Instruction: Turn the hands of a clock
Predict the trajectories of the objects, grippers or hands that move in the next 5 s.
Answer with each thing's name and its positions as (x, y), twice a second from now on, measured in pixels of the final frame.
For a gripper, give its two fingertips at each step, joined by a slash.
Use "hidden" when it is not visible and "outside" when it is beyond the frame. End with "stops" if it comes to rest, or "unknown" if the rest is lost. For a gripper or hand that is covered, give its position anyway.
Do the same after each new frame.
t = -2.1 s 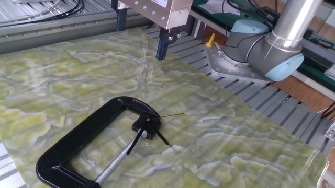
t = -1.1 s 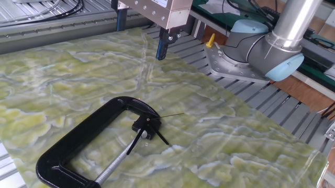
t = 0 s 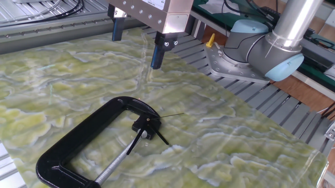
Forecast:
gripper: (135, 56)/(132, 54) (134, 57)/(130, 55) (136, 60)/(132, 57) (132, 63)/(128, 60) (128, 61)/(124, 58) (126, 65)/(118, 60) (133, 67)/(129, 64) (142, 67)/(138, 65) (148, 71)/(145, 69) (143, 79)/(139, 77) (141, 87)/(137, 84)

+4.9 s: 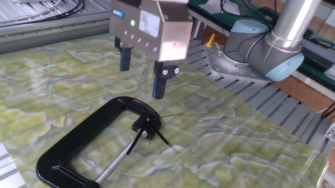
gripper: (142, 84)/(138, 82) (133, 88)/(130, 85) (134, 80)/(130, 77) (127, 76)/(123, 73) (130, 92)/(126, 89) (139, 139)/(135, 135) (149, 170)/(145, 166) (148, 178)/(145, 173) (155, 170)/(151, 166) (163, 166)/(158, 162) (163, 165)/(159, 162)

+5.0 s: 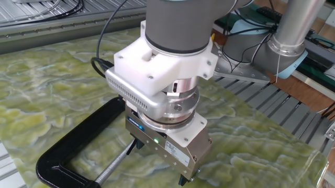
gripper: (163, 165)/(159, 162) (164, 167)/(160, 163) (163, 166)/(158, 162) (161, 165)/(157, 161) (159, 164)/(155, 161) (156, 163)/(152, 159) (152, 160)/(148, 156) (150, 156)/(146, 152) (152, 156)/(148, 153) (151, 159)/(143, 153) (152, 167)/(136, 153)

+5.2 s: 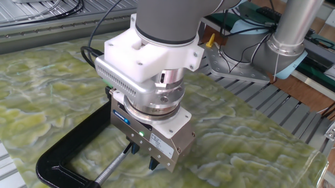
black minute hand: (135, 137) (135, 137) (135, 137) (134, 137) (133, 136) (131, 134) (129, 132) (127, 130) (125, 128) (124, 125) (124, 123)
gripper: (153, 167)/(136, 153) (153, 164)/(137, 151) (152, 163)/(136, 150) (150, 161)/(134, 148) (148, 159)/(132, 147) (145, 157)/(129, 144) (142, 153)/(126, 141) (139, 150)/(123, 139) (137, 147)/(121, 137) (135, 143)/(119, 133) (132, 140)/(116, 129)

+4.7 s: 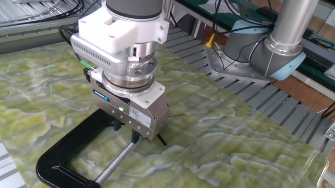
black minute hand: (124, 124) (124, 122) (124, 120) (125, 118) (126, 116) (126, 115) (126, 115) (127, 114) (128, 113) hidden hidden
thin second hand: (165, 118) (165, 118) (165, 118) (165, 118) (165, 118) (165, 118) (166, 119) (166, 120) (166, 122) (166, 125) (166, 127)
gripper: (134, 142)/(118, 132) (132, 139)/(116, 129) (130, 136)/(114, 126) (129, 133)/(113, 124) (130, 131)/(114, 121) (131, 128)/(115, 119) (132, 127)/(116, 118) (132, 126)/(116, 117) (132, 124)/(116, 115) (133, 123)/(117, 114) (133, 121)/(117, 112)

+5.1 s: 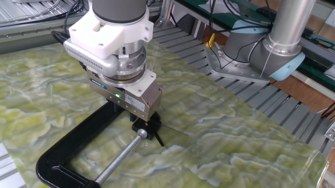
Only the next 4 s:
gripper: (133, 121)/(118, 112) (132, 120)/(117, 111) (132, 119)/(117, 110) (132, 118)/(117, 109) (132, 119)/(117, 110) (131, 125)/(116, 115) (134, 139)/(117, 129) (137, 145)/(128, 139) (129, 153)/(124, 149)

